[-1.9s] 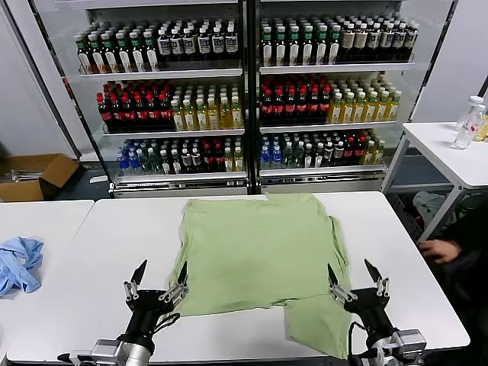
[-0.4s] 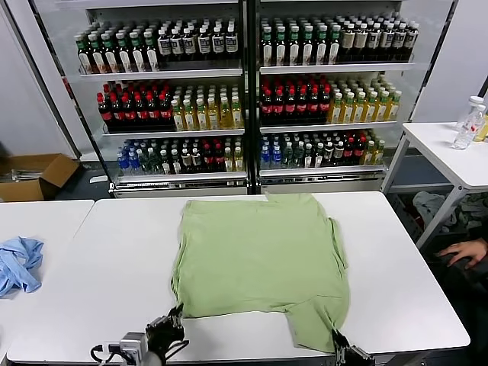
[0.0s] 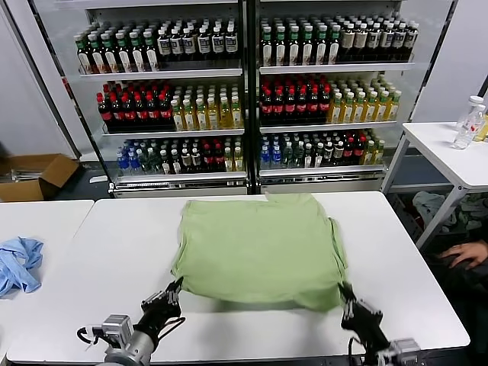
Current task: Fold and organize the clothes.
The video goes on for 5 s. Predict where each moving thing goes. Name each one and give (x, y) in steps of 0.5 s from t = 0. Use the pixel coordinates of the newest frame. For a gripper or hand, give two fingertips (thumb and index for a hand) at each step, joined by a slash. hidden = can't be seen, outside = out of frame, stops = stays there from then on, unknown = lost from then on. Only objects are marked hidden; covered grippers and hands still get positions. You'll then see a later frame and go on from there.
light green shirt: (262, 250) (261, 236) (260, 236) (261, 240) (262, 244) (264, 254) (267, 266) (268, 274) stops
human hand: (466, 268)/(450, 266) (464, 267)/(446, 261) (466, 265)/(448, 259) (471, 265)/(454, 260) (476, 265)/(461, 261) (479, 265)/(465, 262) stops
robot's left gripper: (180, 276)/(181, 276) (184, 256)/(186, 256) (175, 253)/(190, 252) (176, 263)/(193, 263) (185, 270)/(187, 270) (175, 293)/(177, 292) (150, 302)/(167, 300) (151, 262)/(181, 262) (169, 241)/(194, 241) (183, 239)/(194, 238) (186, 238)/(187, 238)
robot's right gripper: (341, 266)/(339, 266) (337, 238)/(335, 238) (342, 240)/(327, 243) (346, 257)/(327, 260) (337, 266)/(334, 267) (354, 287)/(351, 287) (373, 265)/(352, 269) (356, 221)/(328, 224) (326, 208)/(302, 210) (310, 214)/(299, 215) (308, 210)/(306, 210)

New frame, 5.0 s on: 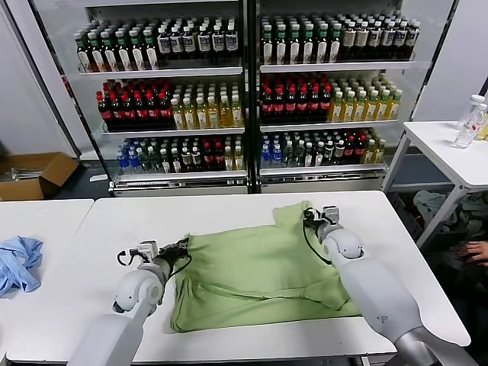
light green shirt: (269, 274) (271, 274) (268, 285) (267, 290) (266, 290) (234, 290) (200, 284) (208, 281) (222, 284) stops
human hand: (480, 265)/(465, 262) (483, 265)/(470, 262) (484, 275)/(477, 270) outside outside outside outside (486, 242)/(480, 234) (474, 231)/(466, 226) (472, 228)/(464, 223) (472, 226)/(464, 223)
robot's left gripper: (186, 238)/(187, 238) (183, 239)/(184, 239) (185, 262)/(187, 262) (174, 274)/(192, 275) (175, 290)/(190, 290) (166, 289)/(168, 289) (103, 249)/(105, 248) (194, 243)/(196, 242) (248, 251)/(257, 249) (189, 264)/(216, 261) (179, 277)/(199, 274)
robot's right gripper: (308, 210)/(306, 210) (322, 210)/(320, 210) (336, 248)/(334, 248) (352, 268)/(335, 270) (360, 270)/(329, 275) (364, 263)/(333, 268) (364, 258)/(332, 264) (367, 257)/(335, 262) (374, 255)/(342, 260) stops

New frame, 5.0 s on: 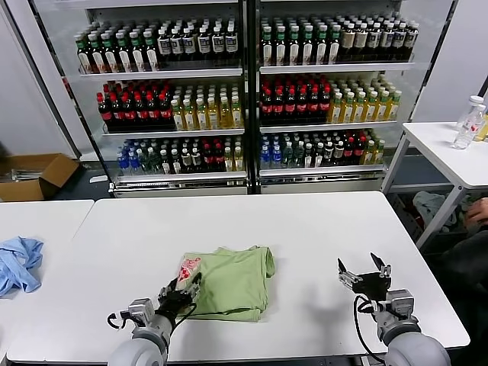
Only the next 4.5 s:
light green shirt: (226, 284) (200, 281) (174, 278) (197, 266) (220, 254) (247, 254) (268, 255) (268, 252) (270, 248) (272, 245)
robot's left gripper: (179, 277)/(199, 274) (194, 279)/(198, 277) (152, 266)/(153, 265) (87, 232)/(90, 231) (220, 246)/(222, 246) (294, 232)/(306, 236) (242, 223)/(272, 227) (179, 247)/(210, 246) (163, 262)/(195, 260) (160, 263)/(193, 262)
robot's right gripper: (371, 255)/(339, 259) (380, 258)/(347, 262) (382, 255)/(349, 259) (373, 251)/(340, 255) (382, 246)/(347, 250) (381, 243)/(347, 248) (343, 250)/(314, 251) (312, 245)/(294, 245) (299, 228)/(296, 228) (311, 211)/(299, 213)

